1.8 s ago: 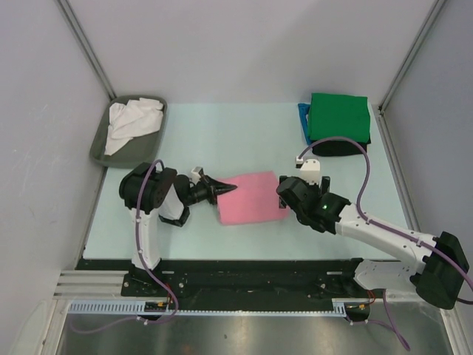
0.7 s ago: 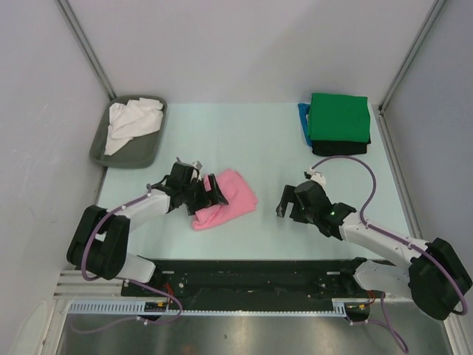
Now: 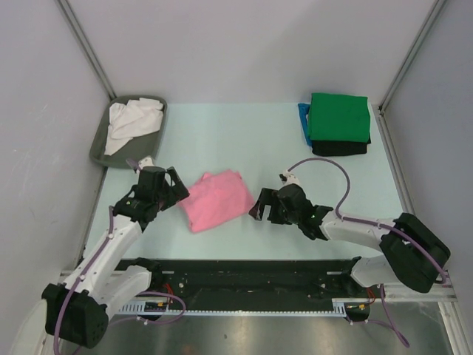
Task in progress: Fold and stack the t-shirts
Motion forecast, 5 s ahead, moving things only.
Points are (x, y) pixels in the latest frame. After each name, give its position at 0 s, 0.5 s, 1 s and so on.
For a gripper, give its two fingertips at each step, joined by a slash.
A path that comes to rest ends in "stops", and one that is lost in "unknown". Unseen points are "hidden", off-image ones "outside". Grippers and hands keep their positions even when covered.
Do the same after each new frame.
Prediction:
pink folded t-shirt: (218, 200) (218, 200) (217, 200) (226, 202) (236, 204) (246, 204) (252, 205) (255, 208) (258, 223) (267, 222) (284, 156)
robot's left gripper: (163, 202)/(185, 190) (168, 209)/(189, 196) (177, 216)/(197, 204) (208, 232)/(227, 225) (225, 242)/(247, 234) (253, 223)/(272, 242) (249, 228)/(256, 245) (247, 222)/(252, 232) (253, 214)/(253, 214) (255, 211)/(255, 211) (277, 137)/(277, 137)
robot's right gripper: (250, 212)/(271, 215) (235, 207)/(251, 212) (240, 206)/(241, 207) (255, 205)/(255, 205) (263, 206)/(264, 206) (276, 205)/(276, 205) (277, 205)/(277, 205) (281, 209)/(281, 209) (280, 197)/(300, 202) (295, 194)/(314, 205) (300, 192)/(320, 203)

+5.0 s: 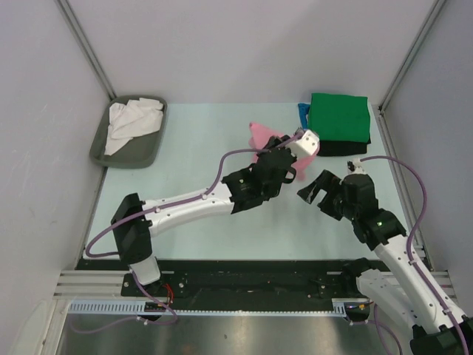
pink folded t-shirt: (285, 149) (282, 220) (281, 226) (276, 227) (274, 224) (274, 223) (273, 222) (272, 222) stops
robot's left gripper: (276, 139)/(276, 139) (275, 230)/(275, 230) (269, 245)/(269, 245) (265, 237)/(265, 237) (261, 227)/(261, 227) (261, 227)/(261, 227) (259, 227)/(259, 227) (257, 228)/(257, 228) (257, 227)/(257, 227) (258, 225)/(258, 225) (256, 223)/(256, 223)
robot's right gripper: (300, 192)/(319, 203) (306, 198)/(327, 208) (306, 220)/(325, 231) (294, 240)/(311, 255) (295, 246)/(311, 261) (293, 238)/(306, 255) (291, 225)/(300, 243) (288, 222)/(294, 241) (289, 233)/(303, 252) (284, 236)/(298, 254) (280, 223)/(291, 241)

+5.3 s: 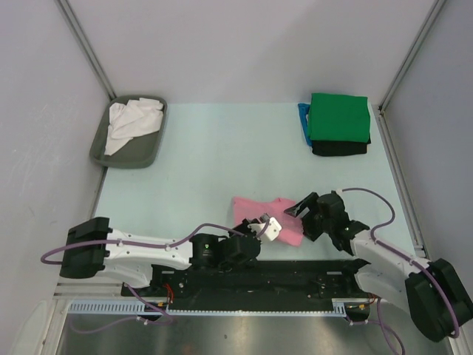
pink folded t-shirt: (267, 220) (262, 224) (257, 226) (279, 194) (295, 167) (305, 132) (313, 91) (340, 99) (336, 105) stops
robot's left gripper: (253, 223)/(253, 223) (246, 224)/(246, 224) (247, 225)/(247, 225) (238, 216)/(252, 229) (238, 214)/(260, 233) (231, 215)/(253, 234) (232, 217)/(253, 236) (233, 216)/(255, 234) (232, 214)/(253, 232) (229, 213)/(251, 230) (224, 199)/(249, 213)
robot's right gripper: (286, 211)/(298, 227) (272, 207)/(283, 220) (272, 222)/(274, 224) (286, 181)/(286, 181) (304, 145)/(305, 145) (313, 110)/(313, 110) (329, 71)/(329, 71) (368, 86)/(368, 86) (354, 97)/(364, 103) (362, 70)/(383, 81) (317, 110)/(340, 120)

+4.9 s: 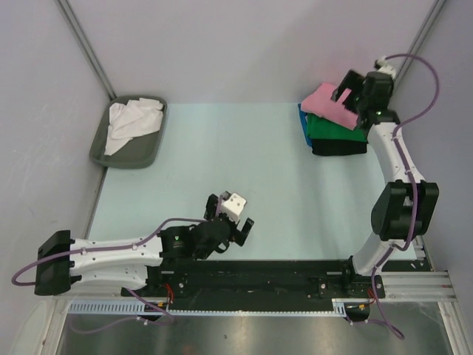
robot's left gripper: (226, 206)/(250, 221) (213, 171)/(241, 177) (186, 145)/(215, 144) (172, 150)/(200, 146) (172, 159)/(198, 154) (174, 159)/(199, 154) (175, 160)/(200, 156) (175, 160)/(201, 156) stops
robot's right gripper: (334, 92)/(356, 103) (292, 123)/(320, 129) (302, 147)/(333, 151) (323, 146)/(351, 154) (330, 133)/(351, 146) (346, 111)/(365, 126) (348, 115)/(358, 123) (354, 121)/(355, 121) (369, 115)/(369, 115) (376, 121)/(376, 121) (353, 122)/(373, 134)

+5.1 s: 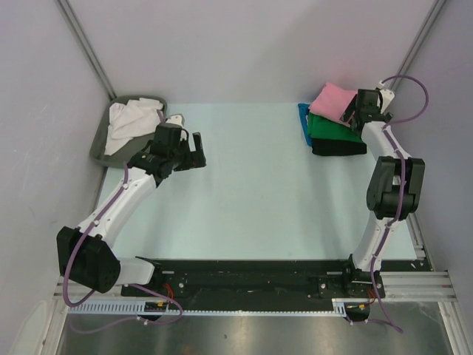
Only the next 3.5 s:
robot's right gripper: (350, 119)/(371, 131) (314, 69)/(338, 78) (303, 99)/(324, 103) (307, 105)/(325, 106) (318, 109)/(318, 109) (319, 106)/(319, 106) (322, 117)/(322, 117) (317, 126)/(324, 127)

